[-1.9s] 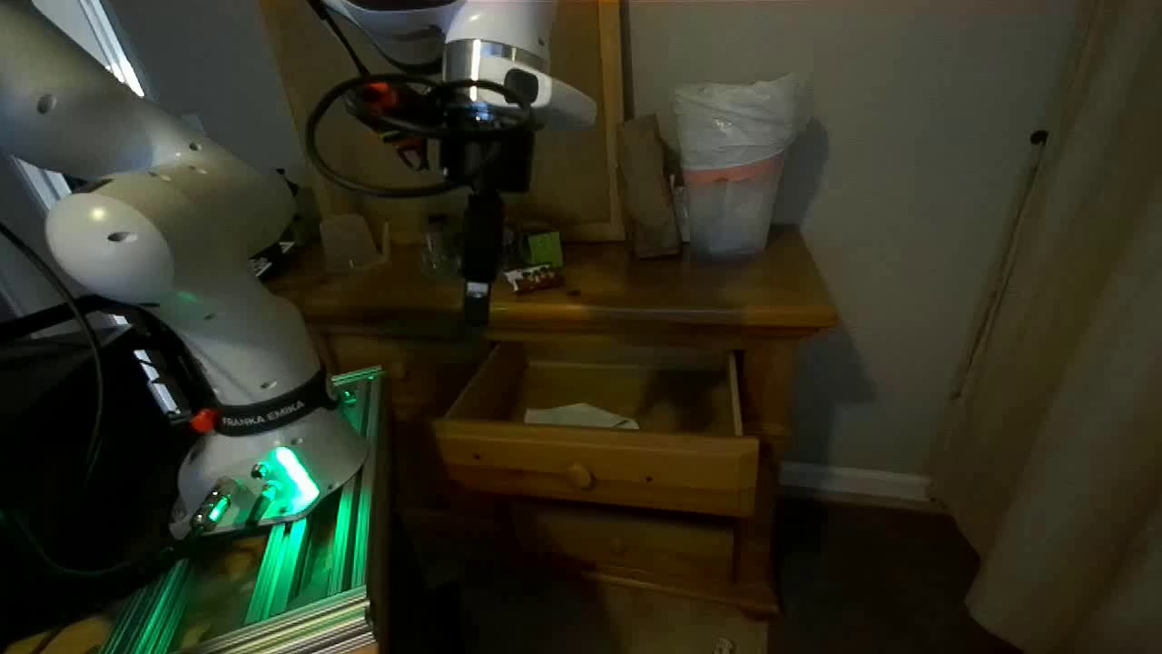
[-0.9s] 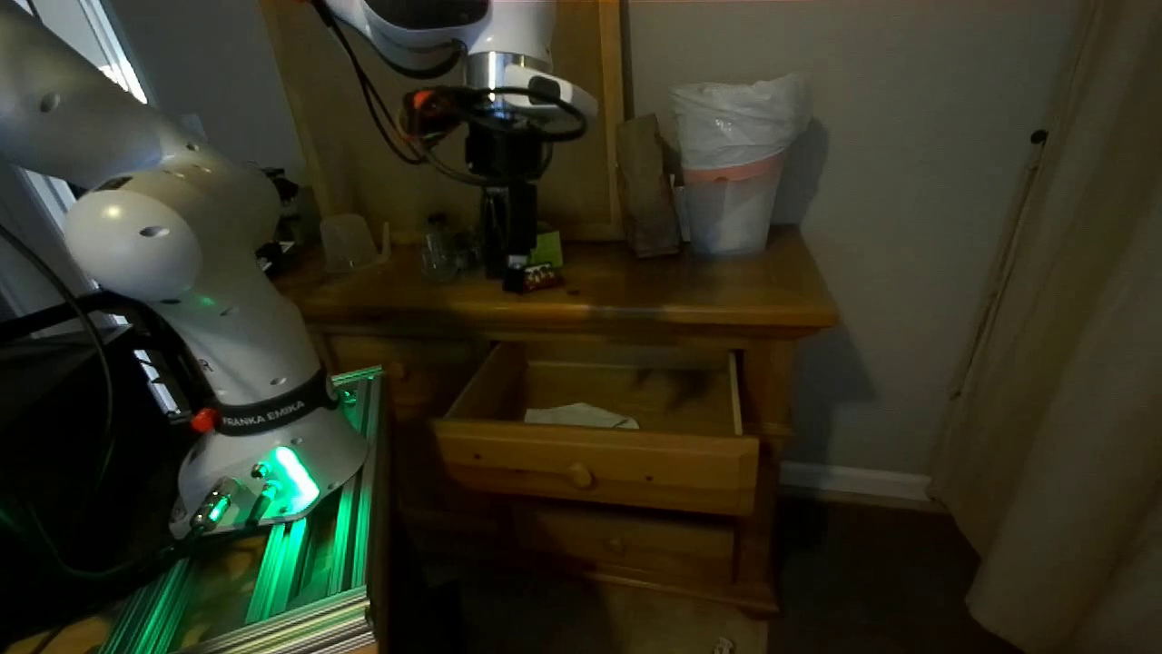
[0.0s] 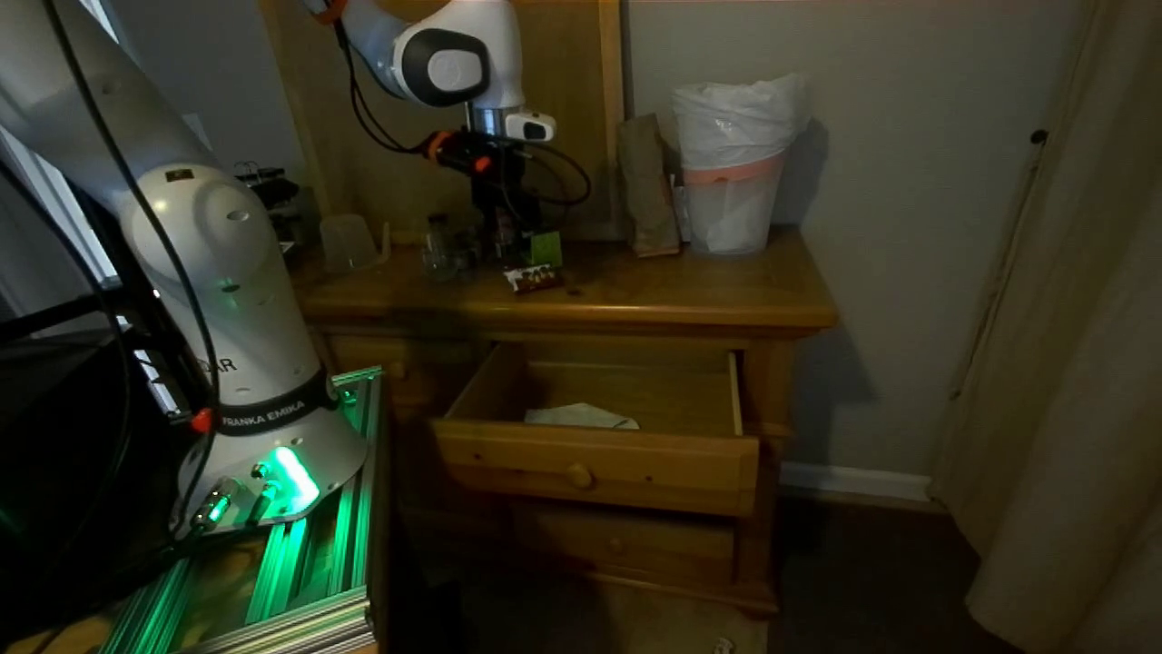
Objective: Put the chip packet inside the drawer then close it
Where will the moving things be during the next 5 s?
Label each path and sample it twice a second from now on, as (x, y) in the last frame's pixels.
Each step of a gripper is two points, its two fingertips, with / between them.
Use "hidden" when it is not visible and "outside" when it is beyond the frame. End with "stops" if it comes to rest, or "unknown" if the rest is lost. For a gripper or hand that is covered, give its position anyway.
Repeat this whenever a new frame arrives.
small chip packet: (532, 278) (532, 278) (532, 278) (533, 276) (536, 273) (536, 267) (536, 248) (542, 232) (572, 240) (592, 247) hidden
gripper: (525, 249)/(495, 235) (530, 239)/(497, 229) (533, 255)/(501, 246) (545, 280)/(514, 270) (543, 279)/(528, 275) (533, 263)/(533, 263) (526, 245)/(526, 245) (546, 238)/(537, 235) (580, 243)/(556, 232) (606, 289)/(581, 266) (609, 314)/(588, 286)

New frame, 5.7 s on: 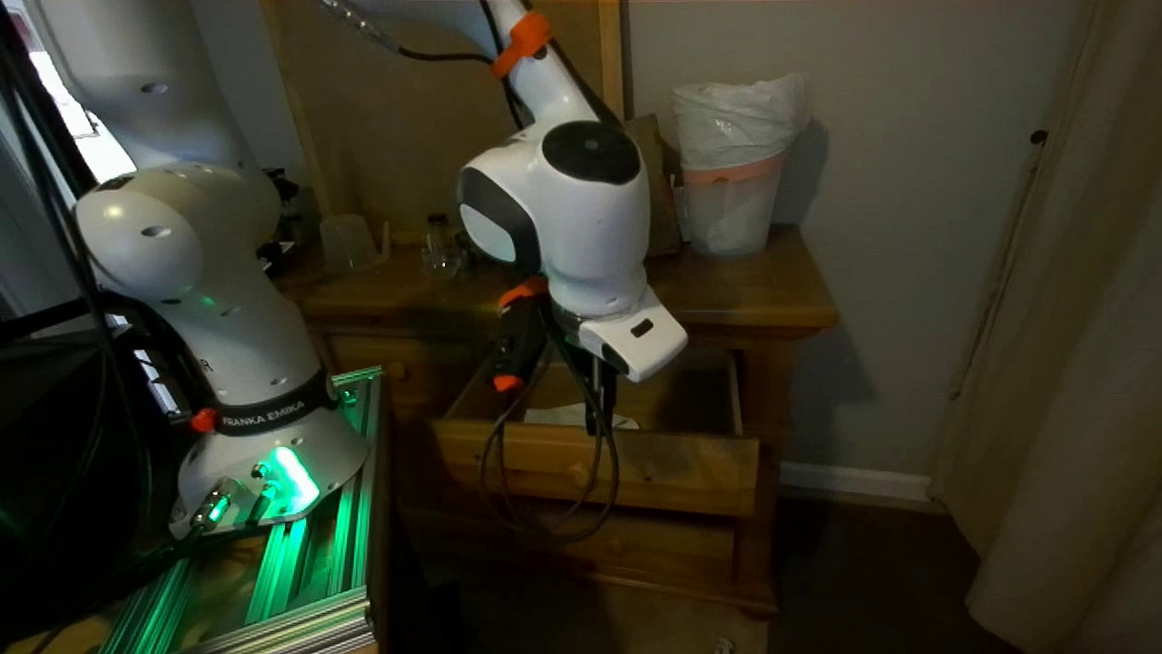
wooden drawer with round knob: (601, 429) (601, 429) (601, 429) (601, 429) (601, 429) (601, 427) (606, 403) (607, 399) (608, 394) stops
gripper: (602, 433)/(604, 394) (625, 451)/(626, 443) (632, 465)/(632, 464) (636, 466)/(636, 466) (634, 466)/(635, 466) (633, 465)/(633, 465) (606, 401)/(607, 401) (595, 381)/(595, 379) (596, 379)/(596, 379) (595, 369)/(596, 369) (602, 372)/(606, 362)

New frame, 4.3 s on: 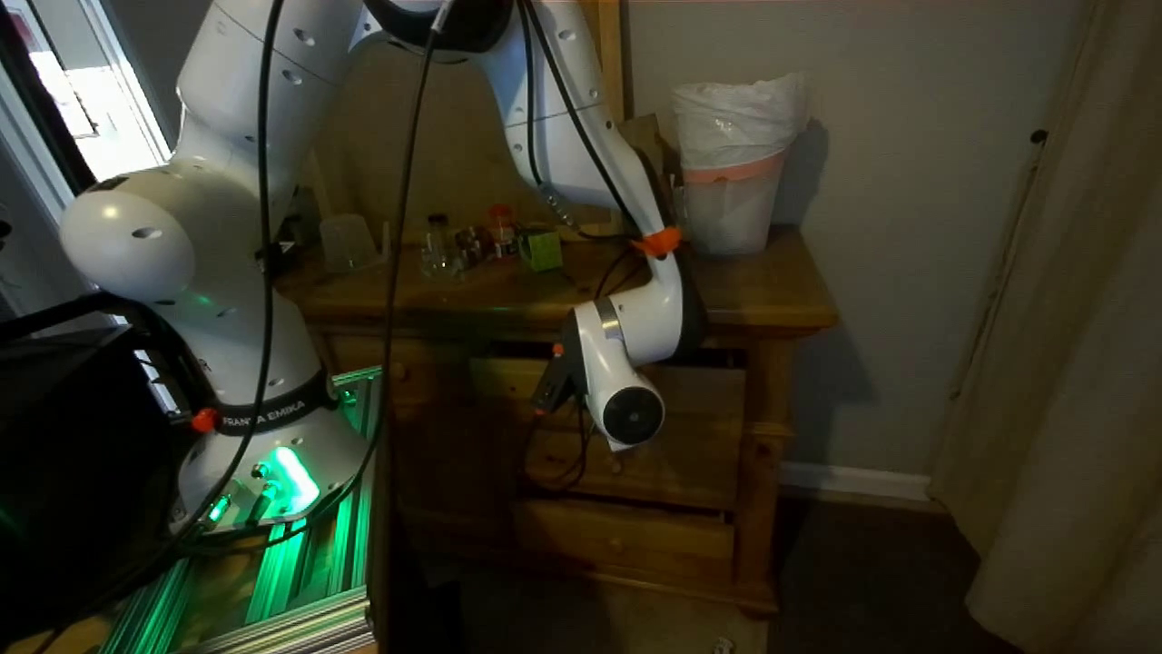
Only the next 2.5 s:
gripper: (596, 373)/(596, 373) (598, 368)/(599, 366) (609, 366)/(613, 337) (600, 324)/(586, 274) (590, 270)/(556, 233) (588, 232)/(542, 213)

